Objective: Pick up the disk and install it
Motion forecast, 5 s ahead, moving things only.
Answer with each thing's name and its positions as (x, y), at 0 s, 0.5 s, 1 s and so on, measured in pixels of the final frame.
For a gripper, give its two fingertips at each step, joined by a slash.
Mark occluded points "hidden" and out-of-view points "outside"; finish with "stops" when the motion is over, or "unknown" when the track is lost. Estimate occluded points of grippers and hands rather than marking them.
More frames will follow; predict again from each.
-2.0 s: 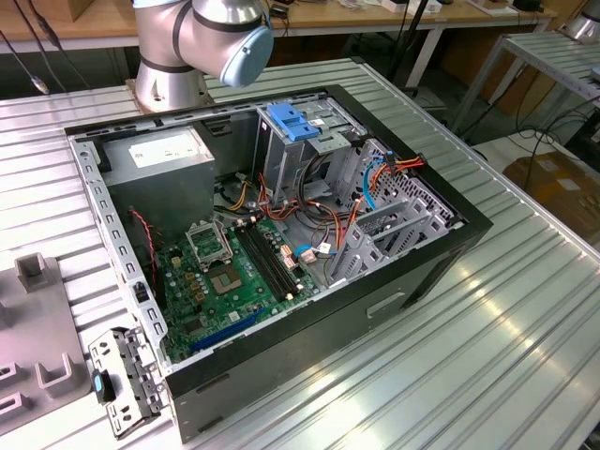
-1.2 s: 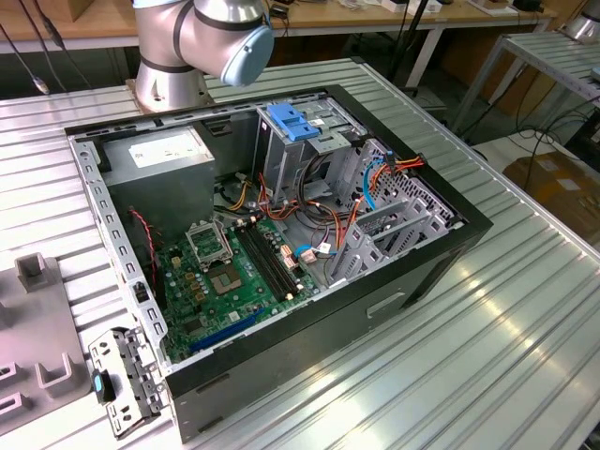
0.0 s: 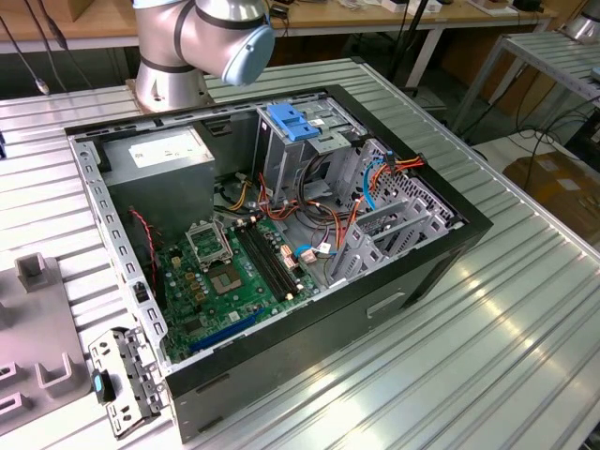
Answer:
hard disk in blue caddy: (2, 146) (5, 139) (7, 131) (10, 123) (12, 117) (15, 110) (18, 104) (20, 97) (23, 91) (27, 87) (31, 84)

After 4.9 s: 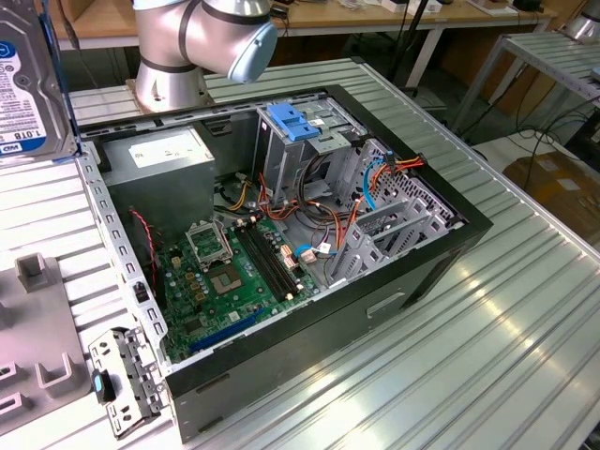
hard disk in blue caddy: (30, 84) (36, 83) (42, 82) (50, 81) (57, 81) (70, 79) (82, 78) (95, 77) (107, 75) (126, 74) (148, 73)
gripper: outside outside outside outside outside (9, 43)/(14, 62) (27, 42)/(33, 60) (45, 41)/(51, 59) (62, 40)/(69, 57) (87, 39)/(95, 55) (109, 38)/(118, 54)

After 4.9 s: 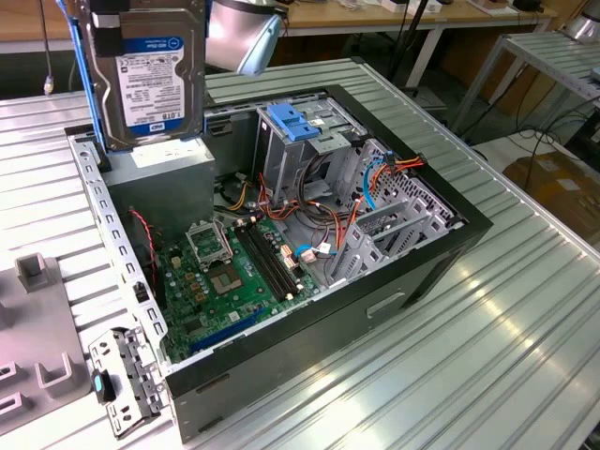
hard disk in blue caddy: (142, 73) (169, 71) (193, 69) (208, 67) (212, 67) (213, 67) (214, 68) (216, 70) (219, 72) (223, 74) (227, 77)
gripper: (104, 38)/(113, 54) (135, 37)/(145, 53) (159, 36)/(170, 51) (175, 35)/(186, 50) (180, 35)/(190, 50) (180, 36)/(191, 50) (181, 37)/(192, 51) (182, 38)/(193, 53) (184, 41)/(195, 56) (186, 43)/(197, 58) (188, 45)/(200, 61)

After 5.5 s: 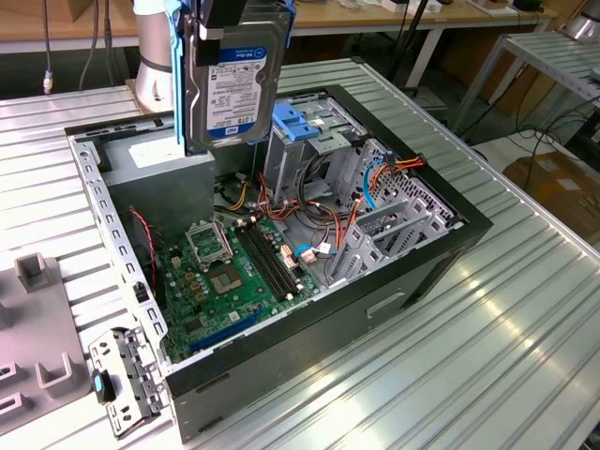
hard disk in blue caddy: (231, 79) (237, 86) (243, 94) (249, 101) (258, 111) (265, 120) (274, 128) (282, 135) (290, 140) (298, 144) (306, 149)
gripper: (196, 46)/(207, 61) (203, 54)/(215, 70) (210, 62)/(222, 79) (218, 72)/(231, 90) (224, 80)/(238, 98) (231, 89)/(246, 108) (240, 99)/(255, 119) (246, 107)/(262, 127) (254, 117)/(270, 138) (260, 124)/(277, 146) (269, 123)/(286, 145)

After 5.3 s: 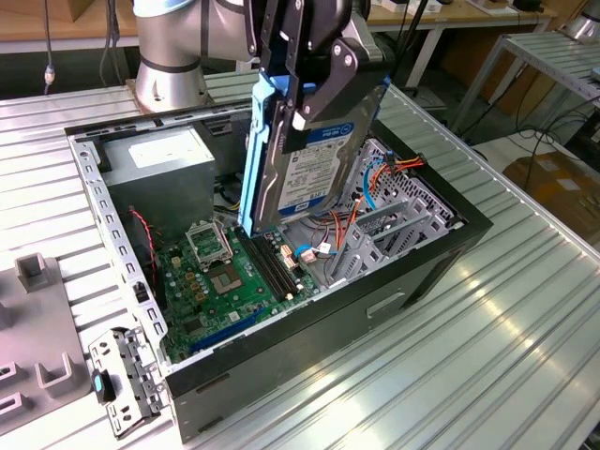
hard disk in blue caddy: (311, 152) (314, 152) (317, 152) (320, 153) (324, 155) (333, 158) (351, 157) (368, 154) (385, 150) (397, 146) (405, 144)
gripper: (277, 125)/(294, 146) (285, 125)/(302, 147) (288, 125)/(305, 146) (288, 125)/(306, 146) (288, 125)/(306, 146) (295, 129)/(313, 151) (316, 131)/(334, 152) (337, 129)/(355, 149) (356, 125)/(374, 144) (374, 122)/(392, 139) (387, 119)/(405, 136)

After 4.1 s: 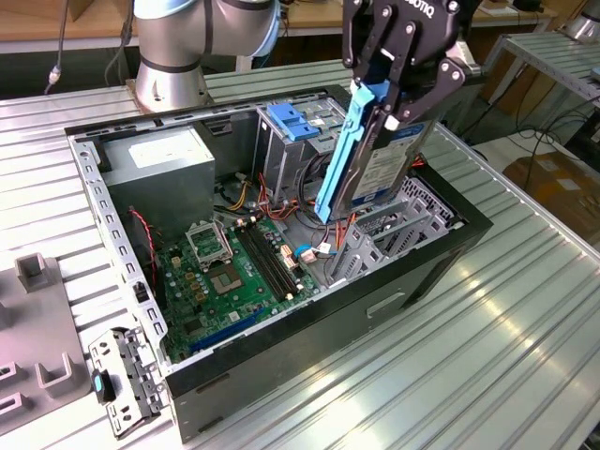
hard disk in blue caddy: (388, 149) (399, 146) (406, 144) (407, 145) (409, 146) (412, 148) (413, 153) (412, 159) (412, 163) (410, 166) (409, 169)
gripper: (360, 125)/(378, 143) (377, 121)/(395, 139) (389, 119)/(407, 136) (392, 121)/(410, 138) (396, 123)/(414, 139) (401, 124)/(418, 140) (403, 128)/(421, 145) (403, 135)/(420, 151) (403, 139)/(420, 155) (403, 143)/(420, 159) (402, 146)/(419, 162)

